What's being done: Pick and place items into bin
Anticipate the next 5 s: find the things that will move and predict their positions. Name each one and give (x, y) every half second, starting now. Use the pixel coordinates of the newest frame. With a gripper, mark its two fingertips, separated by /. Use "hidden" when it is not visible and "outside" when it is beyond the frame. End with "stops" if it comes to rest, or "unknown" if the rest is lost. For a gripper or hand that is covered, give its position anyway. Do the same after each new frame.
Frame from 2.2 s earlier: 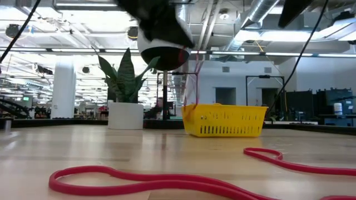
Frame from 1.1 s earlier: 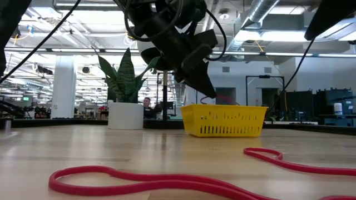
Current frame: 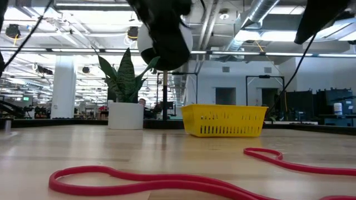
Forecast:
red rubber band: hidden hidden hidden hidden hidden hidden (149, 42) (195, 60) hidden hidden hidden
robot's left gripper: (187, 61)/(188, 58) (119, 27)/(118, 24) outside outside outside outside (84, 69)/(84, 69) (201, 33)/(201, 33) (213, 97)/(213, 97) (212, 105)/(213, 106) (206, 76)/(209, 76)
robot's right gripper: (297, 42)/(298, 43) outside/(267, 4) outside outside/(256, 2) outside/(254, 5) outside/(254, 5) (259, 1)/(256, 9) (275, 27)/(276, 29) (284, 21)/(284, 24) (276, 26)/(276, 28) (276, 37)/(278, 39)

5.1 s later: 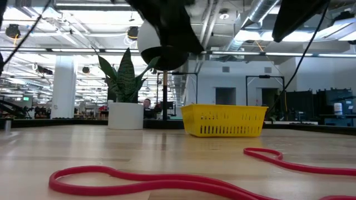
red rubber band: (298, 163) (298, 163) (298, 163) (298, 163) (297, 159) (253, 87) (231, 91) hidden hidden hidden hidden
robot's left gripper: (201, 56)/(203, 55) (135, 20)/(133, 16) (117, 37)/(115, 31) (117, 34)/(115, 27) (117, 34)/(115, 28) (117, 34)/(115, 27) (117, 35)/(115, 28) (115, 38)/(113, 33) (115, 39)/(113, 34) (114, 41)/(112, 35) (104, 69)/(103, 65)
robot's right gripper: (274, 39)/(276, 41) (263, 32)/(262, 38) (265, 122)/(262, 121) (260, 147)/(259, 144) (259, 150)/(259, 150) (245, 34)/(245, 34) (227, 55)/(227, 55) (235, 105)/(235, 105) (231, 76)/(231, 76) outside (231, 90)/(218, 99)

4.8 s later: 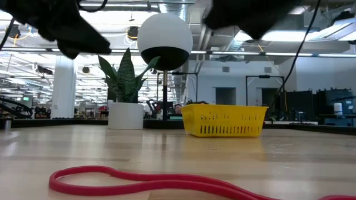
red rubber band: (184, 184) (184, 184) (194, 178) (193, 145) (185, 67) (210, 24) (215, 70) (220, 107) hidden hidden hidden
robot's left gripper: (111, 51)/(110, 47) (98, 82)/(97, 79) (100, 79)/(100, 76) (101, 78)/(100, 74) (101, 78)/(100, 75) (101, 78)/(100, 75) (101, 78)/(100, 75) (101, 78)/(100, 74) (98, 80)/(97, 76) (82, 75)/(76, 68) outside
robot's right gripper: (222, 4)/(213, 25) (216, 113)/(210, 117) (194, 147)/(191, 147) (193, 196)/(191, 188) (183, 24)/(183, 24) (215, 22)/(215, 22) (213, 88)/(213, 88) (216, 100)/(217, 99) (205, 86)/(208, 83) (205, 81)/(207, 81) (247, 3)/(245, 8)

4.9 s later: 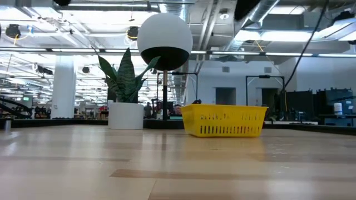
robot's left gripper: outside outside outside outside outside outside (81, 2)/outside (89, 43)/(85, 35) (89, 53)/(84, 47) stops
robot's right gripper: (237, 22)/(236, 26) outside outside outside (306, 4)/(296, 15) (291, 20)/(284, 29) (283, 35)/(279, 43) (281, 44)/(277, 51) stops

